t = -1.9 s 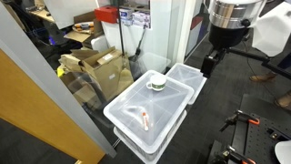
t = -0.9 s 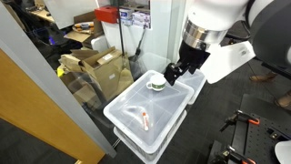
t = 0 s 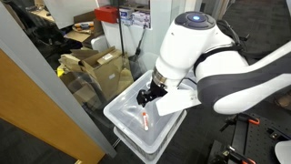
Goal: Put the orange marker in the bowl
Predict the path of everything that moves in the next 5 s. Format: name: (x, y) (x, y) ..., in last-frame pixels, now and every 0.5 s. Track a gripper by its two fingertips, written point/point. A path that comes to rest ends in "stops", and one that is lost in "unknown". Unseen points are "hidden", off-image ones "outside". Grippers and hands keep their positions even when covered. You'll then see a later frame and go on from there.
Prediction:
gripper: (162, 99)/(143, 104) (156, 106)/(138, 110) (153, 112)/(136, 115) (155, 118)/(139, 121) (157, 116)/(141, 120) (155, 115)/(141, 119) (153, 116)/(139, 119) (153, 117)/(139, 120) (151, 118)/(138, 121) stops

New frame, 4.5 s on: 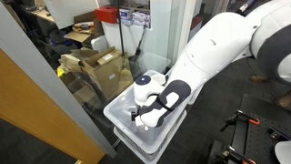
gripper: (151, 118)/(138, 122) (150, 119)/(137, 123) (147, 121)/(140, 122) (144, 121)/(142, 121) (143, 113)/(140, 114) (146, 98)/(143, 99) (155, 83)/(152, 84) (161, 78)/(158, 79) (165, 75)/(162, 76) (163, 73)/(160, 74) (161, 73)/(159, 74)

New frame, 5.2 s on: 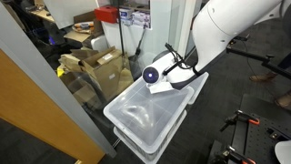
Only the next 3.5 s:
gripper: (162, 73)/(159, 74) (162, 72)/(159, 73) (162, 71)/(159, 72) (161, 71)/(158, 71) (161, 72)/(154, 73) (162, 71)/(151, 73) (166, 71)/(152, 72) (167, 73)/(152, 74)

